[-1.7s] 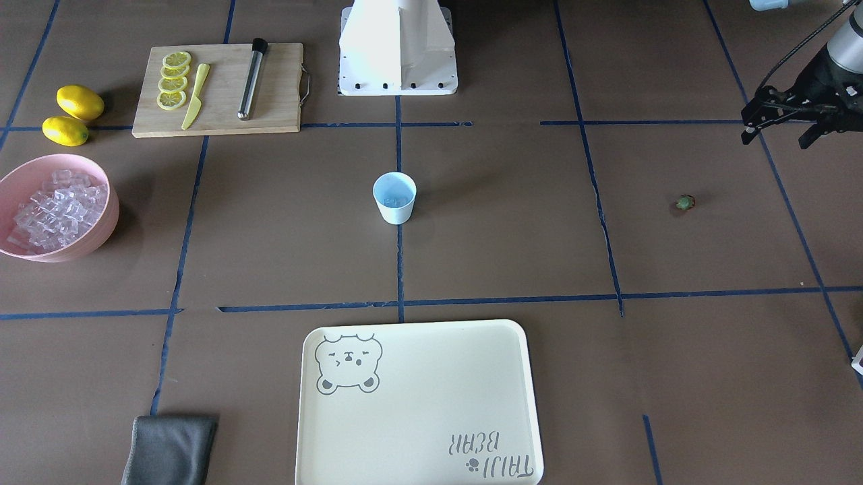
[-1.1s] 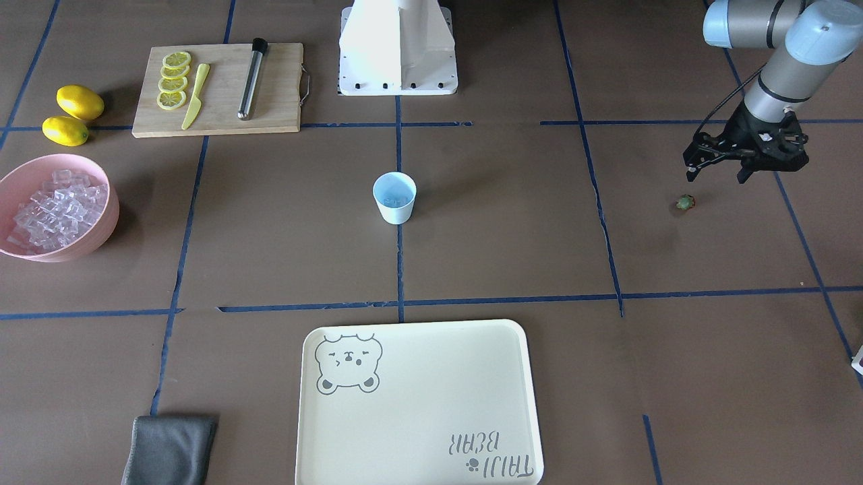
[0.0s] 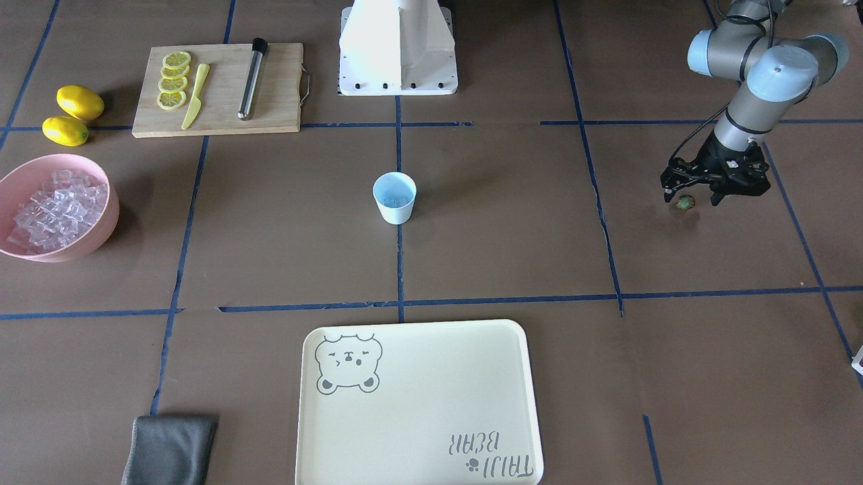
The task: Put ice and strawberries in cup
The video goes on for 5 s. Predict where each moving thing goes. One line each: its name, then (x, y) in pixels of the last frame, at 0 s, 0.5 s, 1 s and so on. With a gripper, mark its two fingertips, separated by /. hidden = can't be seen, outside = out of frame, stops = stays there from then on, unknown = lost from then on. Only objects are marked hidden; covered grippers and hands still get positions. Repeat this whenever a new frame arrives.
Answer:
small red strawberry with green top: (685, 203) (685, 203) (684, 200) (682, 190) (682, 172) (684, 149) (623, 147) (542, 150) (463, 154) (430, 161) (400, 171)
robot's left gripper: (708, 202)/(665, 199) (707, 207)/(666, 203) (688, 204)/(671, 202) (681, 195)/(665, 193) (688, 174)/(672, 172) (666, 135)/(647, 133) (575, 146)/(555, 143) (510, 151)/(490, 150) (469, 160)/(449, 159) (431, 171)/(411, 171) (409, 170)/(390, 170)

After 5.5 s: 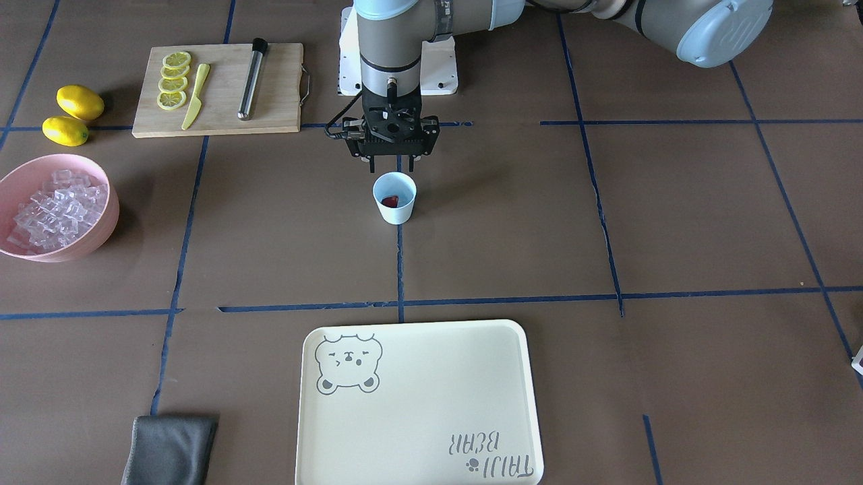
robot's left gripper: (405, 169)/(374, 170) (414, 166)/(361, 167) (424, 169)/(371, 168) (511, 170)/(456, 165) (658, 178)/(598, 166) (817, 171)/(754, 158) outside/(852, 133) outside stops

